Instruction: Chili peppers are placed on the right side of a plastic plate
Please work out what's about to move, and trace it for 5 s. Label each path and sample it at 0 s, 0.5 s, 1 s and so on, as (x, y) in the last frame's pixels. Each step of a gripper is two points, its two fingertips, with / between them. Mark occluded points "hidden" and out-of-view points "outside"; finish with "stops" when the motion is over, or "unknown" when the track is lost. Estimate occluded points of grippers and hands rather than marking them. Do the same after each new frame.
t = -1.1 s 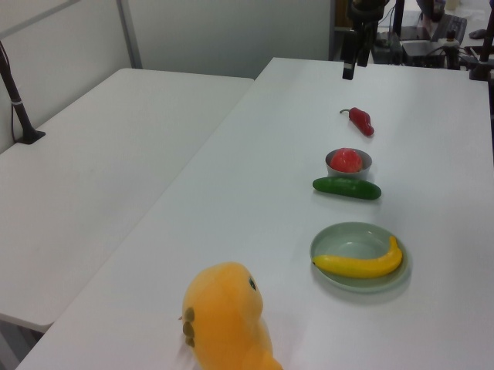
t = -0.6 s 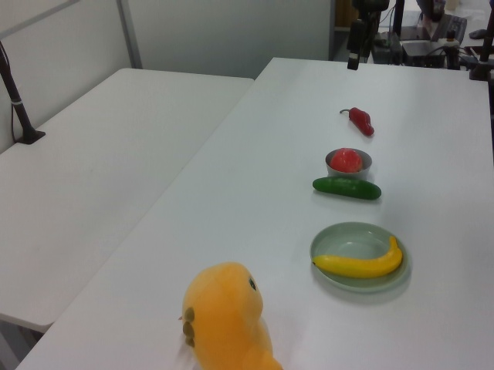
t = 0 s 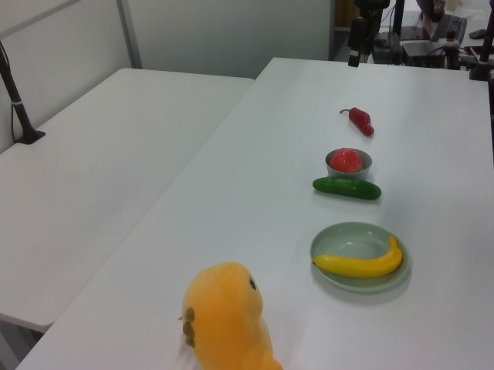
red chili pepper: (360, 121) (360, 121) (360, 121) (360, 121) (360, 121) (360, 121) (362, 120) (367, 118) (348, 106) (321, 99) (326, 125)
gripper: (365, 55)/(353, 66) (369, 39)/(354, 50) (378, 48)/(357, 57) (376, 78)/(348, 82) (385, 93)/(356, 97) (382, 110)/(354, 116) (382, 117)/(357, 125) (377, 119)/(365, 124) (362, 110)/(350, 113) (326, 100)/(314, 103) (331, 127)/(321, 132)

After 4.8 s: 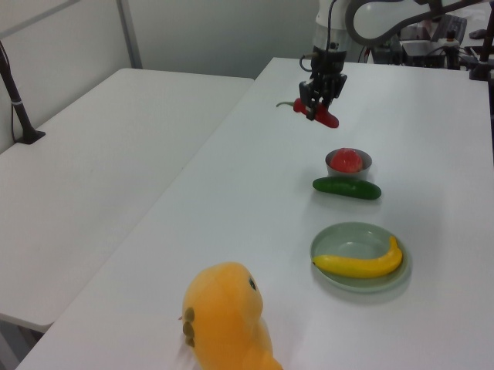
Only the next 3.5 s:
red chili pepper: (314, 113) (345, 145) (366, 175) (376, 201) (378, 212) stops
gripper: (323, 116)/(312, 120) (351, 145)/(342, 152) (374, 173)/(367, 182) (382, 191)/(377, 203) (384, 182)/(373, 207) (363, 154)/(350, 177) (339, 106)/(321, 121) (348, 74)/(336, 88)

